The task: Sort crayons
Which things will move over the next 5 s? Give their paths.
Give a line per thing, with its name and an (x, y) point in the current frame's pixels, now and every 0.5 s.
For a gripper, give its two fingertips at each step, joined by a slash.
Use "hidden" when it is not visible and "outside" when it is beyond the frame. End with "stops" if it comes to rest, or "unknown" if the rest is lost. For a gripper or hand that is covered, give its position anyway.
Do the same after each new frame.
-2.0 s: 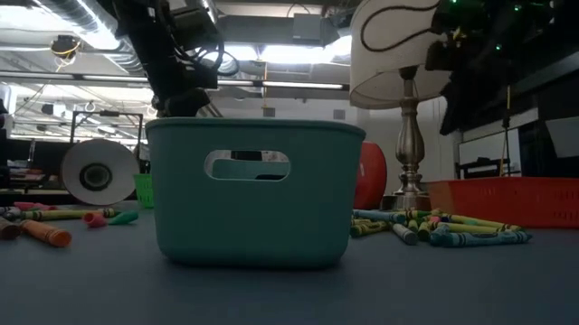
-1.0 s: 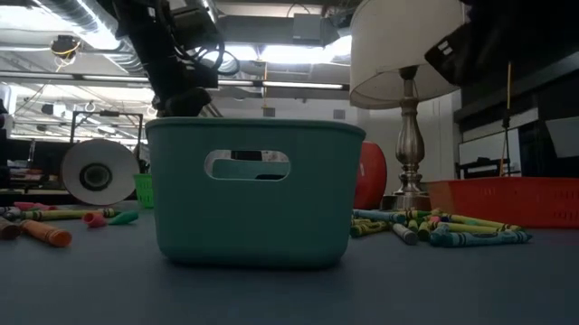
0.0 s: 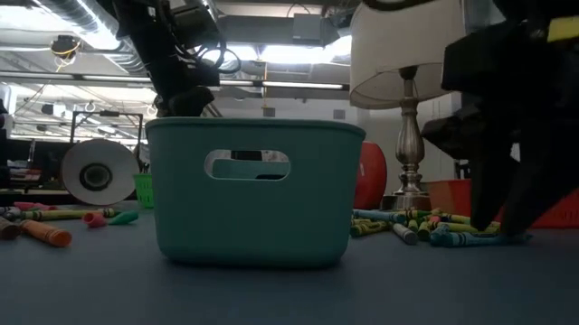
blue crayon: (489, 238) (489, 239) (487, 213) (483, 169) (480, 125) (478, 130) (486, 155) (484, 162) (475, 164) (475, 164) hidden
robot's left gripper: (197, 140)/(201, 142) (197, 140)/(201, 142) (197, 140)/(201, 142) (198, 140)/(202, 142) (199, 140)/(204, 141) (200, 139)/(205, 140) (209, 134)/(213, 134) (192, 103)/(188, 90) (112, 84)/(89, 66) (30, 156)/outside (11, 219)/outside
robot's right gripper: (495, 236)/(471, 230) (503, 255)/(478, 247) (494, 253)/(490, 252) (488, 214)/(485, 213) (489, 125)/(486, 125) (473, 130)/(472, 129) (494, 162)/(494, 161) (474, 164)/(473, 163) (472, 164)/(471, 163) stops

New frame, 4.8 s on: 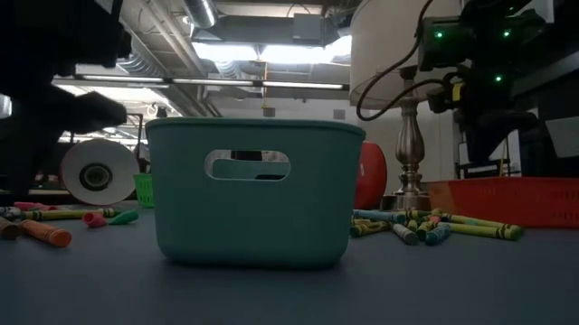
brown crayon: (4, 228) (10, 227) (16, 226) (29, 225) (42, 223) (49, 223) (61, 215) (106, 169) (152, 123) hidden hidden
orange crayon: (45, 232) (53, 232) (61, 232) (92, 230) (112, 229) (119, 229) (120, 229) (116, 229) (112, 229) stops
robot's left gripper: (14, 203)/outside (28, 227)/outside (40, 225)/(10, 229) (47, 225)/(38, 226) (69, 224)/(60, 225) (85, 221)/(74, 223) (88, 241)/(68, 245) (85, 224)/(84, 224) (178, 117)/(177, 116) (249, 92)/(249, 92) (279, 138)/(280, 138)

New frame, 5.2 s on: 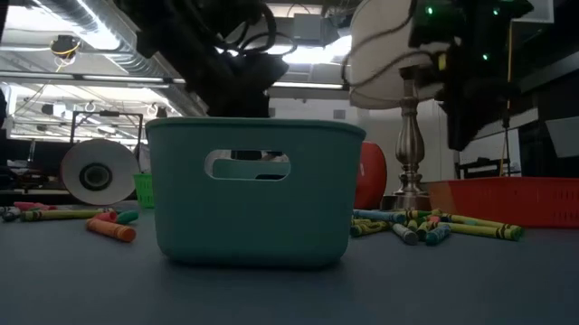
orange crayon: hidden hidden hidden hidden hidden hidden hidden hidden (374, 169) (327, 119) (296, 48)
robot's left gripper: (278, 153)/(279, 153) (279, 154)/(280, 153) (275, 155)/(284, 152) (275, 155)/(284, 152) (274, 155)/(284, 152) (275, 155)/(284, 152) (275, 155)/(284, 152) (276, 148)/(284, 146) (280, 96)/(285, 89) (259, 59)/(256, 43) (187, 47)/(170, 22)
robot's right gripper: (454, 150)/(448, 148) (401, 119)/(397, 124) (392, 121)/(387, 127) (397, 179)/(392, 177) (411, 212)/(404, 207) (415, 224)/(407, 218) (413, 223)/(410, 222) (409, 214)/(408, 213) (378, 171)/(377, 171) (336, 131)/(335, 132) (296, 39)/(294, 41)

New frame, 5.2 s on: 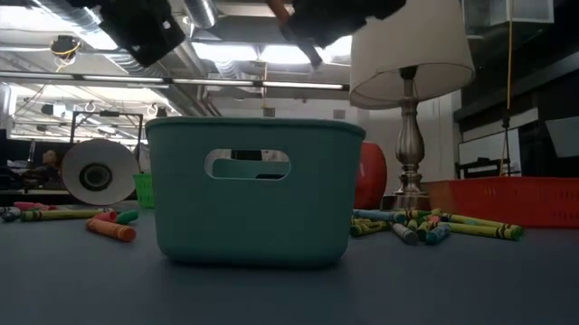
orange crayon: (111, 229) (111, 229) (111, 229) (114, 229) (106, 228) (95, 223) (104, 186) (166, 96) (260, 48) (264, 110) hidden
orange crayon: (289, 23) (269, 52) hidden hidden hidden hidden hidden hidden hidden hidden hidden
robot's left gripper: (165, 47)/(145, 21) (126, 90)/(96, 70) (133, 149)/(102, 144) (136, 221)/(108, 227) (125, 242)/(105, 247) (117, 245)/(115, 246) (115, 192)/(113, 191) (195, 91)/(194, 90) (297, 18)/(297, 16) (291, 108)/(291, 107) (279, 133)/(279, 127)
robot's right gripper: (290, 30)/(287, 33) (285, 78)/(283, 80) (292, 84)/(281, 91) (294, 82)/(280, 91) (365, 57)/(346, 69) (439, 64)/(416, 74) (465, 57)/(441, 68) (473, 94)/(454, 98) (498, 160)/(480, 158) (481, 166)/(465, 164) (438, 157)/(425, 154)

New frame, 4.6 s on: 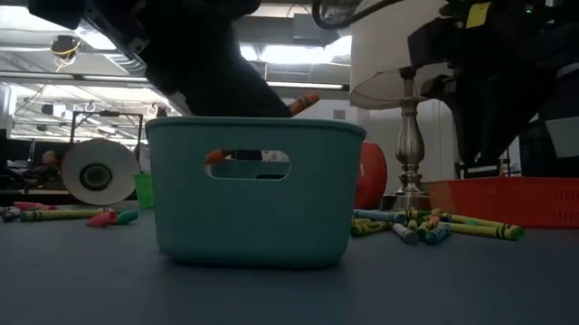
robot's left gripper: (285, 120)/(285, 119) (279, 135)/(279, 127) (280, 134)/(280, 123) (281, 133)/(281, 123) (282, 131)/(282, 121) stops
robot's right gripper: (479, 166)/(462, 164) (426, 156)/(414, 154) (372, 158)/(368, 157) (354, 161)/(352, 160) (371, 195)/(369, 193) (385, 215)/(382, 211) (387, 217)/(385, 215) (386, 216)/(385, 215) (386, 216)/(386, 216) (385, 215)/(385, 215) (379, 193)/(378, 193)

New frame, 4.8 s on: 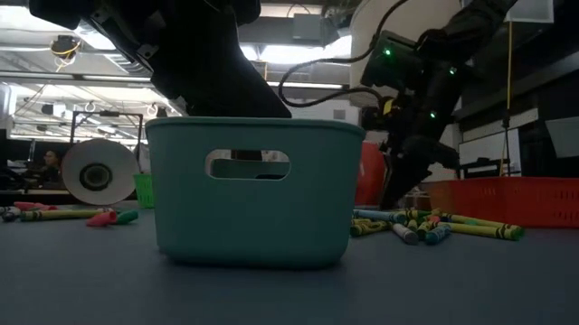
dark purple crayon: hidden hidden hidden (414, 211) (414, 211) (414, 211) (416, 212) (417, 212) (421, 198) (438, 144) (482, 122)
robot's left gripper: (285, 130)/(286, 121) (285, 130)/(286, 121) (287, 128)/(288, 119) (289, 127)/(291, 118) (289, 126)/(292, 117) (290, 125)/(292, 116) (290, 125)/(292, 116) (290, 125)/(293, 116) (290, 123)/(293, 114) (266, 68)/(265, 55) (165, 56)/(156, 35)
robot's right gripper: (379, 205)/(378, 204) (392, 173)/(391, 173) (409, 153)/(409, 153) (414, 145)/(414, 145) (406, 157)/(406, 160) (393, 200)/(393, 202) (395, 221)/(395, 220) (396, 222)/(396, 222) (400, 212)/(399, 212) (423, 152)/(422, 153) (461, 120)/(459, 121)

